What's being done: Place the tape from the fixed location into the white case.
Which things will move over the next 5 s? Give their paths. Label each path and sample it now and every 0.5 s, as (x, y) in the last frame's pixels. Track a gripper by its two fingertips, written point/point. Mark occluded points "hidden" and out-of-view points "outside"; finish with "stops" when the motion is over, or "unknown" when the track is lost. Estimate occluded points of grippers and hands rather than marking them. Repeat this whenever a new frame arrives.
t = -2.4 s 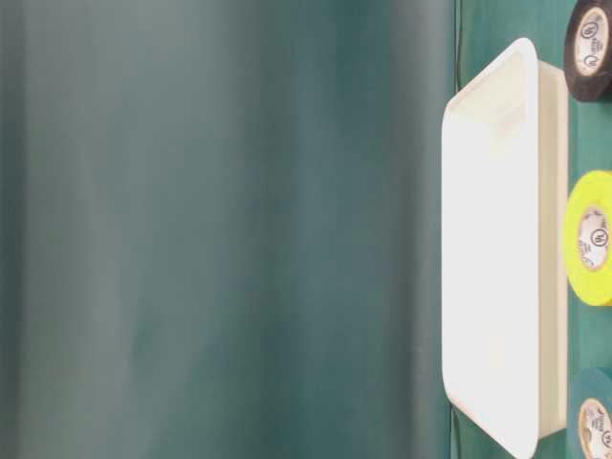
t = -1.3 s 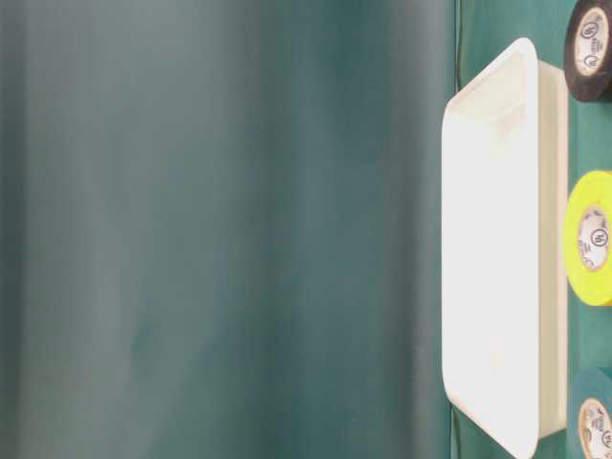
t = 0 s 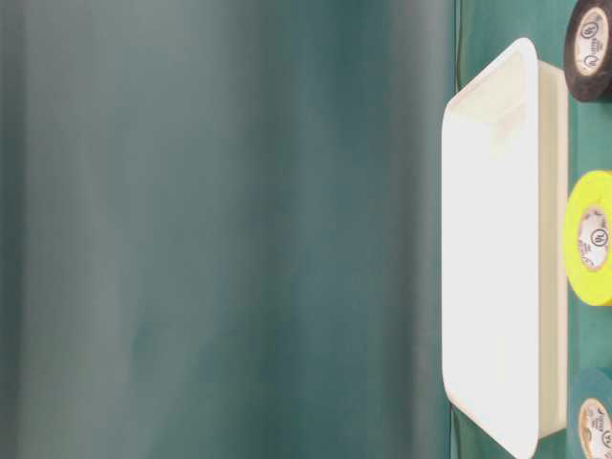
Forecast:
robot's left gripper: outside outside (203, 343)/(180, 352) (192, 221)/(169, 204) (222, 216)/(204, 198) (264, 238)/(249, 221) (273, 258)/(261, 248) (271, 256)/(259, 245) (273, 259)/(253, 233) (275, 259)/(235, 196) (294, 256)/(260, 190)

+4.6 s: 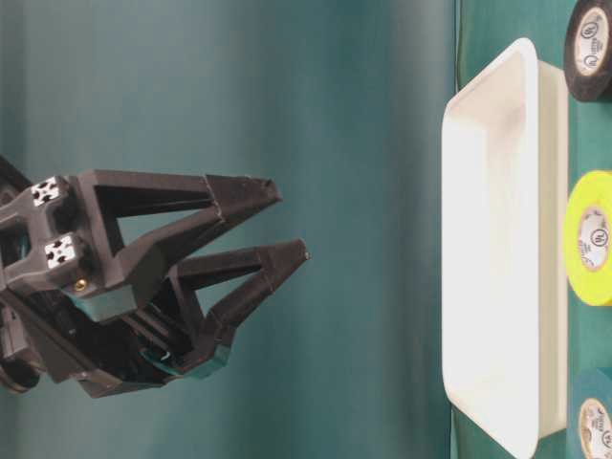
yellow tape roll: (599, 238) (599, 238) (599, 238) (599, 238) (599, 238) (599, 238) (599, 238) (599, 238) (599, 243) (599, 244) (595, 266)
robot's left gripper: (278, 259)/(239, 195) (296, 256)/(263, 190) (405, 258)/(404, 192) (478, 256)/(493, 190) (536, 255)/(564, 187) (587, 254)/outside (597, 256)/outside (604, 252)/outside (607, 232)/outside (609, 232)/outside (593, 250)/(605, 230)

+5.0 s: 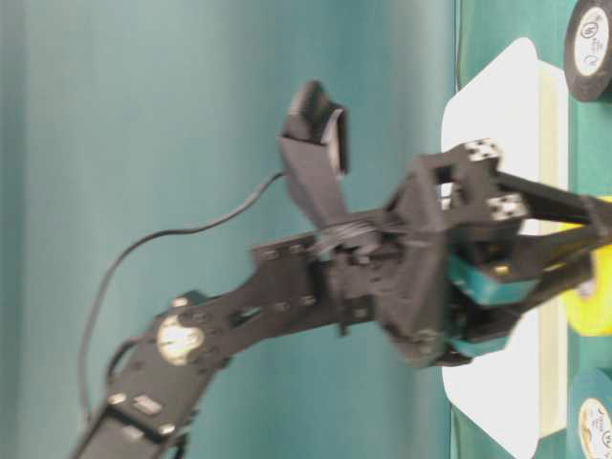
yellow tape roll: (595, 266) (428, 271) (323, 265) (261, 262) (261, 263) (261, 263) (263, 267) (263, 278) (262, 287) (262, 287) (293, 285)
robot's left gripper: (593, 250)/(604, 230) (412, 259)/(412, 241) (269, 253)/(261, 237) (238, 258)/(229, 242) (238, 258)/(229, 243) (238, 258)/(230, 243) (241, 258)/(234, 242) (246, 271)/(241, 257) (245, 279)/(240, 265) (246, 280)/(241, 265) (254, 278)/(250, 264)

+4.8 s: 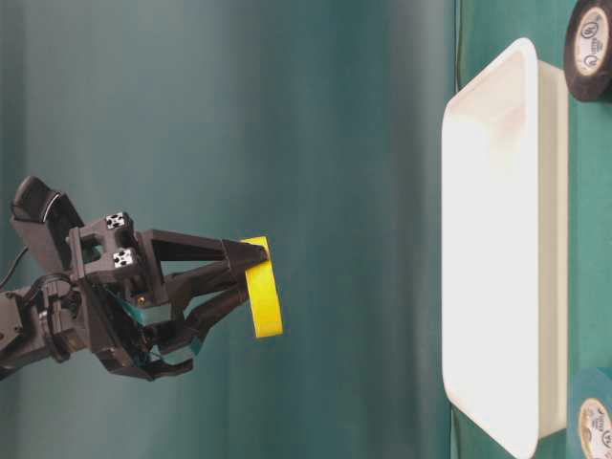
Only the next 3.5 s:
yellow tape roll: (262, 287) (337, 283) (395, 282) (453, 280) (500, 279) (502, 280) stops
robot's left gripper: (245, 279)/(240, 265) (313, 272)/(311, 258) (410, 270)/(411, 256) (482, 268)/(486, 254) (483, 269)/(488, 253) (480, 284)/(497, 241) (435, 270)/(447, 226) (350, 277)/(350, 235)

